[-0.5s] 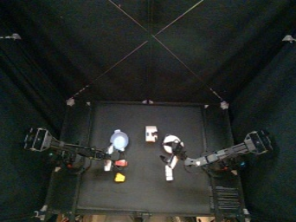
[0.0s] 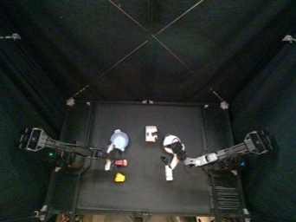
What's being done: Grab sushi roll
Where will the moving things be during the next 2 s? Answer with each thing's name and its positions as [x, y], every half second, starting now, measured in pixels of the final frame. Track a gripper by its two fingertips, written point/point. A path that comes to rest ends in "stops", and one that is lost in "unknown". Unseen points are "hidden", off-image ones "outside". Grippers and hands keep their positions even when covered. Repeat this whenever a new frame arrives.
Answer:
right gripper: [161, 157]/[163, 147] [165, 162]/[166, 158] [166, 166]/[167, 162] [166, 175]/[167, 169] [166, 177]/[166, 169]

